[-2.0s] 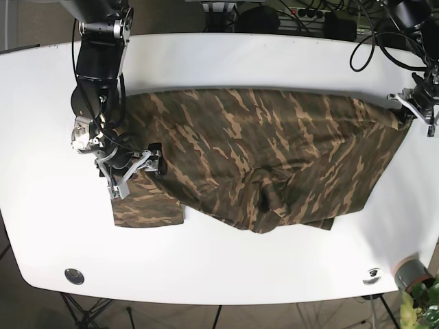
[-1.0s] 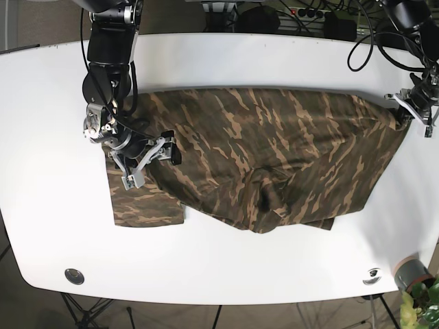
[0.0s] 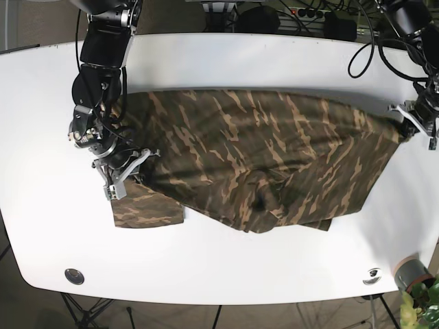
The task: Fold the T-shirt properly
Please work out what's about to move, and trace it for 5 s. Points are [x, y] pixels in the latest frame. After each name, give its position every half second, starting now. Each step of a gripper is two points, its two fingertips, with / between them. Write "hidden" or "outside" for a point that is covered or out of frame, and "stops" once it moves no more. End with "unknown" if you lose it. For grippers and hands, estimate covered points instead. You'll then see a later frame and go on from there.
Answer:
camouflage T-shirt: [250, 154] [233, 191] [224, 233] [236, 279] [240, 288] [238, 245] [236, 202] [240, 170] [247, 147] [249, 138] [250, 138]
robot's left gripper: [406, 133]/[405, 133] [397, 195]/[396, 195] [404, 277]/[403, 277] outside outside [411, 254]/[410, 254] [404, 184]/[403, 184] [406, 135]/[406, 135] [410, 103]/[410, 103] [417, 100]/[396, 96] [424, 125]/[403, 122]
robot's right gripper: [148, 179]/[146, 179] [117, 224]/[115, 224] [92, 300]/[89, 301] outside outside [55, 275]/[53, 276] [78, 174]/[76, 173] [99, 125]/[97, 125] [107, 92]/[104, 92] [118, 90]/[91, 89] [110, 121]/[82, 118]

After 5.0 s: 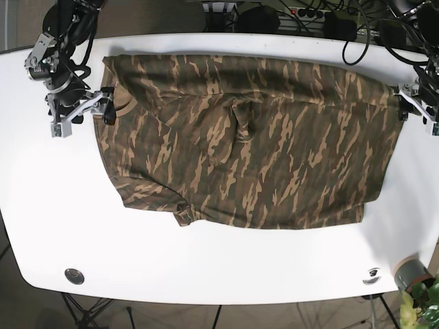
camouflage T-shirt: [250, 138] [250, 138] [250, 137] [251, 137] [252, 137] [252, 137] [252, 137] [252, 137] [250, 149] [248, 168] [253, 203]
robot's left gripper: [424, 125]/[403, 122] [427, 140]/[405, 138] [429, 149]/[408, 149] [434, 173]/[413, 174] [414, 199]/[389, 205] [388, 194]/[363, 197] [377, 191]/[353, 193] [358, 193]/[358, 193] [364, 197]/[364, 197] [370, 230]/[370, 230] [390, 298]/[390, 298]
robot's right gripper: [110, 121]/[82, 118] [111, 141]/[85, 135] [124, 143]/[98, 136] [118, 138]/[107, 135] [115, 135]/[113, 134] [115, 136]/[113, 136] [114, 137]/[113, 136] [114, 137]/[113, 137] [109, 139]/[108, 139] [96, 186]/[95, 186] [64, 278]/[62, 278]

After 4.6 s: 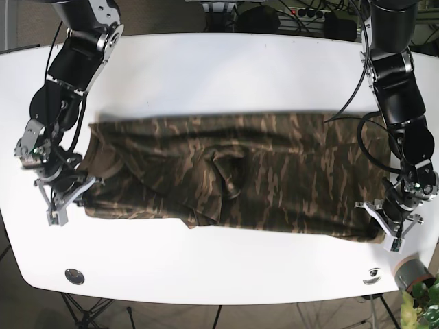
camouflage T-shirt: [248, 171] [255, 211] [262, 250] [272, 254] [277, 235] [278, 231] [283, 223] [288, 216] [290, 212] stops
robot's left gripper: [373, 239]/[372, 239] [399, 316]/[398, 316] outside [405, 270]/[404, 270] [395, 204]/[395, 204] [396, 196]/[396, 196] [381, 169]/[381, 168] [387, 130]/[380, 127] [356, 162]/[333, 148] [325, 207]/[302, 191] [314, 236]/[291, 228]
robot's right gripper: [87, 203]/[86, 203] [58, 298]/[56, 298] outside [13, 270]/[12, 270] [69, 190]/[63, 189] [93, 202]/[73, 202] [95, 204]/[75, 204] [116, 204]/[95, 207] [122, 202]/[101, 206] stops

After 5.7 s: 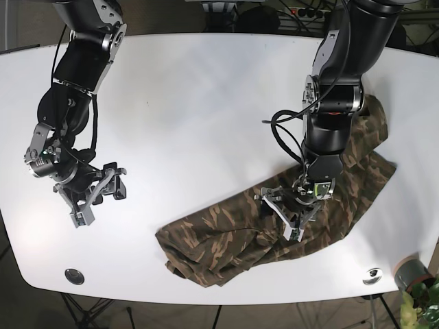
camouflage T-shirt: [291, 209] [287, 209] [266, 182] [257, 155] [261, 154] stops
robot's left gripper: [289, 223]/[266, 219] [270, 212]/[267, 211] [246, 173]/[244, 171] [246, 139]/[244, 137] [272, 167]/[252, 149] [296, 164]/[274, 148] [338, 159]/[313, 149] [353, 157]/[328, 148] [384, 153]/[360, 151] [413, 121]/[392, 123] [433, 101]/[406, 110]
robot's right gripper: [123, 196]/[102, 200] [116, 197]/[95, 199] [117, 184]/[96, 187] [119, 152]/[98, 157] [128, 137]/[108, 142] [153, 129]/[134, 135] [151, 128]/[132, 133] [162, 121]/[142, 127] [158, 124]/[155, 124] stops

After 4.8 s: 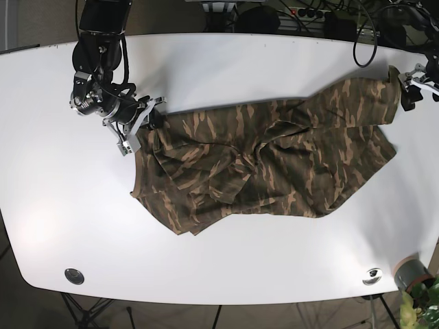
camouflage T-shirt: [262, 154] [262, 154] [262, 154] [268, 153] [273, 152] stops
robot's left gripper: [436, 103]/[408, 111] [416, 108]/[392, 117] [392, 112]/[373, 117] [387, 107]/[385, 108] [403, 120]/[402, 121] [402, 125]/[394, 125] [401, 113]/[391, 114] [390, 107]/[379, 107] [394, 98]/[375, 97] [385, 98]/[384, 98] [386, 105]/[386, 105]

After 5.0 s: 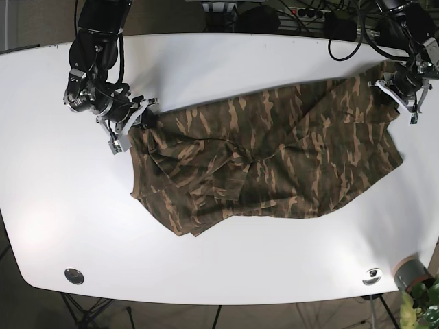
camouflage T-shirt: [271, 150] [257, 174] [271, 215] [259, 258] [244, 288] [234, 282] [234, 236] [230, 193] [229, 175] [230, 166] [231, 156]
robot's left gripper: [386, 105]/[386, 105] [376, 184]/[375, 184] [386, 262]/[385, 262] outside outside outside [391, 255]/[391, 255] [389, 164]/[389, 164] [397, 112]/[396, 112] [399, 105]/[399, 105] [403, 126]/[403, 126]
robot's right gripper: [151, 125]/[149, 125] [131, 172]/[129, 173] [105, 237]/[103, 237] [92, 307]/[89, 308] outside [60, 313]/[57, 313] [70, 225]/[67, 225] [89, 151]/[86, 151] [99, 97]/[96, 97] [108, 76]/[105, 76] [103, 87]/[101, 87]

